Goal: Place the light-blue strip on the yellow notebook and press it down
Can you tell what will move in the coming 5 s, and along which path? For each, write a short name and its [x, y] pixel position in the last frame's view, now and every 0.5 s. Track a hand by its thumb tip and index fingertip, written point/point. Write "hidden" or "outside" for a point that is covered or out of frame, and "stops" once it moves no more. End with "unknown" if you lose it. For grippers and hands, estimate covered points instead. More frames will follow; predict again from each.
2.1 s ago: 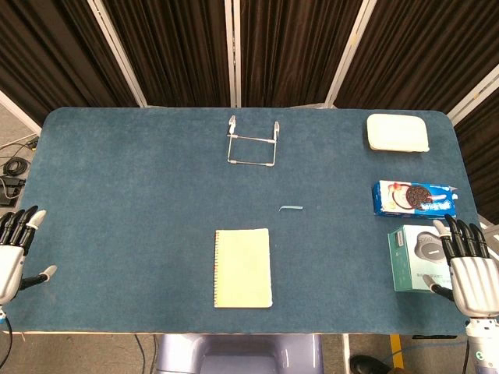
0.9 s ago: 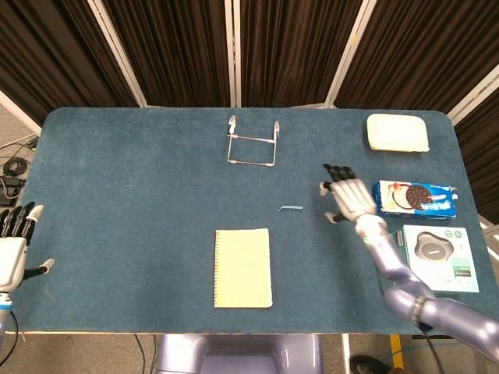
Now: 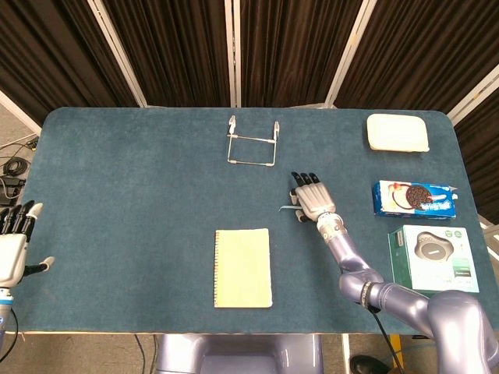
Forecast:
light-blue strip: [291, 207] [291, 207] [282, 215] [258, 241] [245, 258] [248, 256] stops
left hand: [53, 258]/[42, 203] [55, 256]/[43, 203] [58, 257]/[48, 203] [59, 258]/[49, 203] [57, 257]/[45, 203] [58, 258]/[46, 203] [82, 246]/[82, 196] [133, 228]/[150, 208] [208, 252]/[223, 246] [233, 265]/[247, 262] [233, 266]/[247, 263]
right hand: [298, 212]/[295, 203] [300, 210]/[298, 205] [291, 214]/[288, 209] [264, 239]/[261, 234] [250, 253]/[245, 247] [247, 247]/[231, 226] [303, 224]/[283, 193] [400, 235]/[390, 185] [415, 253]/[420, 196] [429, 256]/[432, 193] [431, 255]/[434, 192]

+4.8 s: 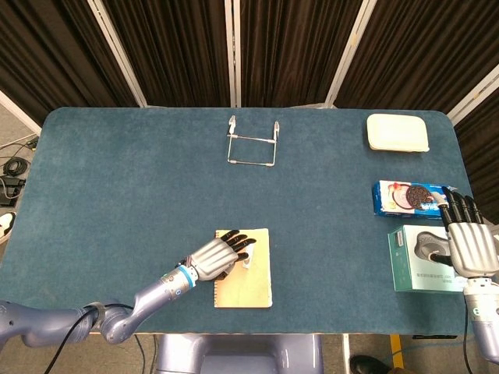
right hand: [430, 256]/[433, 192] [431, 255]/[435, 191] [433, 255]/[437, 191] [434, 255]/[438, 190] [434, 255]/[439, 190] [435, 255]/[441, 189] stops

